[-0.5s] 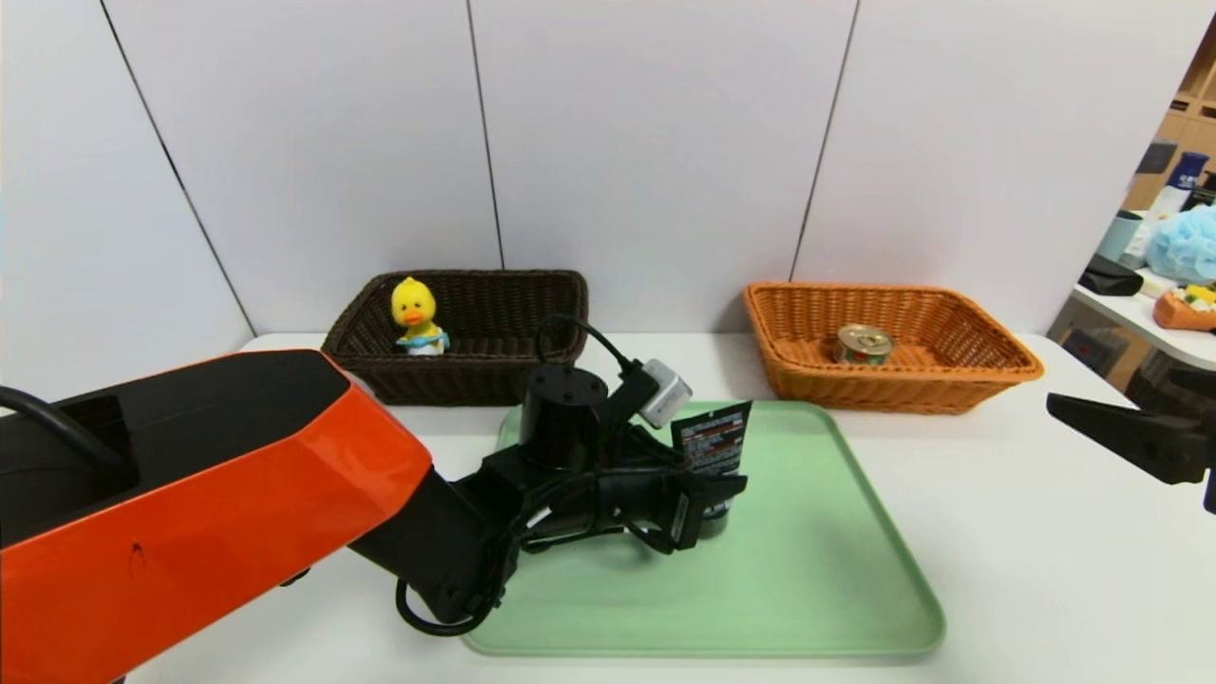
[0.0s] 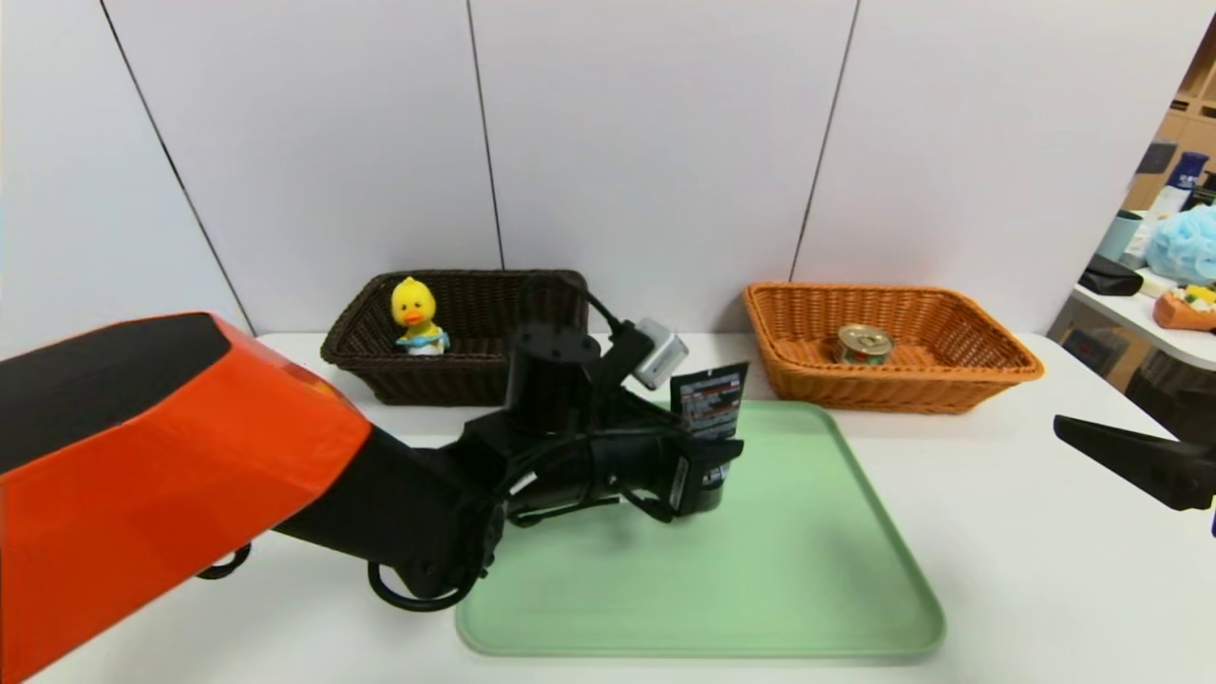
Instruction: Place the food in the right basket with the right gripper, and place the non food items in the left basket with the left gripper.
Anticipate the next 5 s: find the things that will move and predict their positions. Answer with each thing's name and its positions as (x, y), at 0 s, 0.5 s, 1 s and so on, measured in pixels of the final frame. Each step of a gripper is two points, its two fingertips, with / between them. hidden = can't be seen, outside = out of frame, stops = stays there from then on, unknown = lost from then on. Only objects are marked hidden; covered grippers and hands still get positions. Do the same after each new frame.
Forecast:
black cosmetic tube: (707, 435) (616, 350) (525, 266) (489, 248) (489, 275) (490, 303) (488, 314) stops
robot's left gripper: (720, 434)/(739, 448) (642, 222)/(663, 226) (498, 209)/(516, 209) (503, 272)/(519, 272) (504, 301)/(520, 302) (500, 307)/(515, 308) (490, 302)/(528, 304) (472, 262)/(525, 264) (347, 165)/(422, 169) (87, 91)/(212, 76) outside
robot's right gripper: (1065, 423)/(1186, 399) (1066, 434)/(1185, 409) (1069, 423)/(1190, 398) (1081, 433)/(1202, 407) (1080, 435)/(1201, 408) (1063, 433)/(1182, 407) (1059, 434)/(1178, 408) (1061, 438)/(1180, 412) (1092, 396)/outside (1178, 349)/outside outside

